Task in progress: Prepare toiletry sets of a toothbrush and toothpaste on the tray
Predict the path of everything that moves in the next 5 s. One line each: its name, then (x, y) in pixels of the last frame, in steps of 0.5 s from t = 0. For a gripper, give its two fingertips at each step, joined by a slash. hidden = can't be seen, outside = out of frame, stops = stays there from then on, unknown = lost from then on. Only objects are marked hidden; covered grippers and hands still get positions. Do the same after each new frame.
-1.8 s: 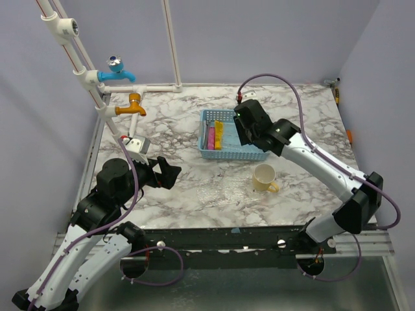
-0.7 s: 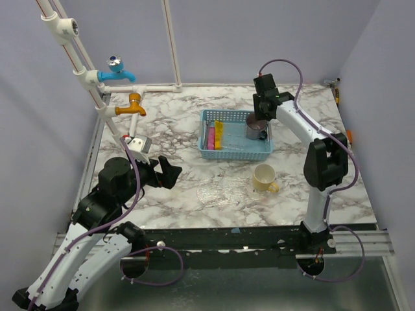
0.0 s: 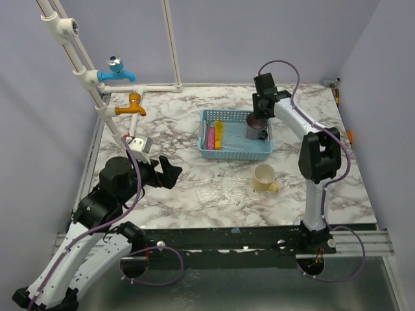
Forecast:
purple mug: (255, 127) (255, 127) (256, 122) (257, 118) (253, 117) (243, 127) (227, 145) (213, 168) (210, 180) (208, 186) (207, 189)
robot's right gripper: (258, 118)/(265, 117) (258, 120)/(265, 119) (261, 120)/(261, 120) (264, 117)/(264, 117) (272, 108)/(272, 108) (263, 122)/(263, 122) (238, 143)/(238, 143) (224, 168)/(224, 168) (224, 181)/(224, 181) (221, 186)/(221, 186) (219, 189)/(220, 189)

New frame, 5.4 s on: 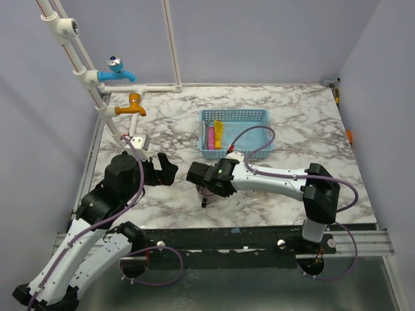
robot's left gripper: (154, 163)/(177, 166) (166, 170)/(187, 172) (180, 185)/(196, 185) (190, 186)/(202, 187) (197, 186)/(200, 186) (196, 184)/(196, 184) (197, 179)/(197, 179) (199, 180)/(199, 180) (201, 180)/(201, 181) stops
robot's right gripper: (217, 186)/(221, 188) (220, 177)/(226, 180) (231, 183)/(238, 183) (233, 185)/(240, 184) (234, 184)/(241, 184) (234, 185)/(242, 185) (236, 185)/(245, 183) (235, 189)/(245, 185) (234, 190)/(245, 186) stops

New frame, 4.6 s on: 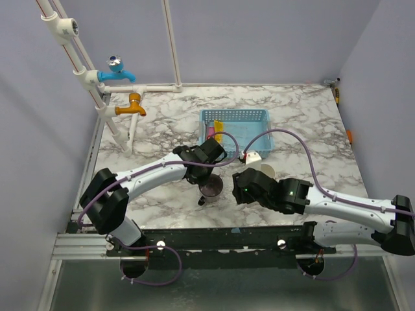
clear plastic holder: (233, 141) (233, 141) (233, 141) (233, 141) (233, 141) (233, 141) (233, 141) (233, 141) (233, 139) (234, 132) (237, 120)
robot's left gripper: (201, 182)/(201, 182) (199, 182)/(202, 183) (192, 172)/(204, 177) (176, 160)/(196, 167) (160, 166)/(184, 175) (157, 167)/(181, 176) stops
robot's right gripper: (233, 192)/(244, 188) (232, 193)/(243, 189) (227, 182)/(238, 179) (234, 151)/(246, 150) (232, 135)/(243, 136) (228, 135)/(238, 136) (230, 135)/(239, 137) (231, 137)/(236, 139) (233, 139)/(234, 139) (236, 134)/(236, 135) (241, 119)/(242, 119)

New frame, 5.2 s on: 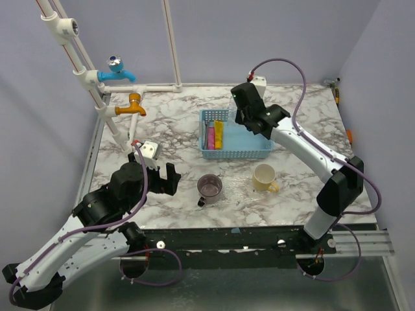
clear plastic holder: (238, 114) (236, 121) (231, 145) (231, 168) (232, 179) (233, 183) (233, 185) stops
robot's right gripper: (243, 115)/(243, 115) (242, 124)/(242, 124) (234, 147)/(235, 147) (236, 165)/(237, 165) (238, 173)/(238, 173) (239, 182)/(239, 182) (237, 184)/(238, 184) (237, 187)/(238, 187) stops

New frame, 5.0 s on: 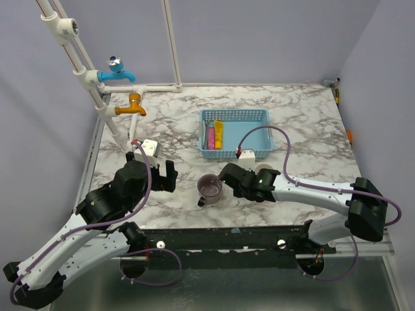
yellow toothpaste tube: (219, 135) (219, 135) (219, 135) (219, 135) (219, 135) (219, 135) (219, 135) (219, 135) (220, 135) (222, 135) (226, 126)
robot's right gripper: (237, 188)/(240, 188) (236, 188)/(242, 187) (233, 176)/(240, 176) (227, 145)/(239, 144) (218, 134)/(233, 134) (215, 140)/(229, 141) (214, 140)/(227, 141) (216, 139)/(224, 140) (219, 141)/(227, 141) (222, 141)/(226, 141) (226, 130)/(230, 131)

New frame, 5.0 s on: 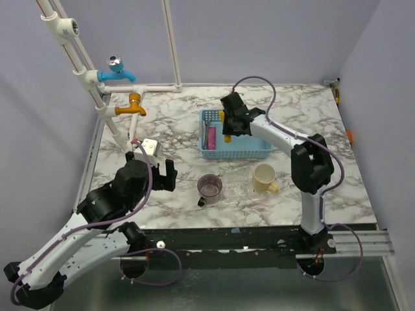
yellow toothpaste tube: (226, 126) (233, 121) (230, 139) (221, 159) (207, 180) (199, 191) (198, 191) (198, 193) stops
robot's left gripper: (151, 165)/(176, 171) (152, 165)/(177, 171) (161, 169)/(184, 176) (177, 166)/(198, 176) (185, 171)/(203, 179) (190, 185)/(202, 192) (192, 191)/(199, 196) (193, 192)/(198, 195) (192, 192)/(196, 195) (190, 190)/(194, 192) (192, 192)/(192, 192)
robot's right gripper: (226, 132)/(229, 132) (232, 129)/(236, 129) (233, 150)/(236, 148) (225, 169)/(228, 167) (215, 192)/(217, 189) (207, 200)/(209, 196) (204, 201)/(206, 197) (204, 203)/(206, 199) (204, 204)/(207, 200) stops

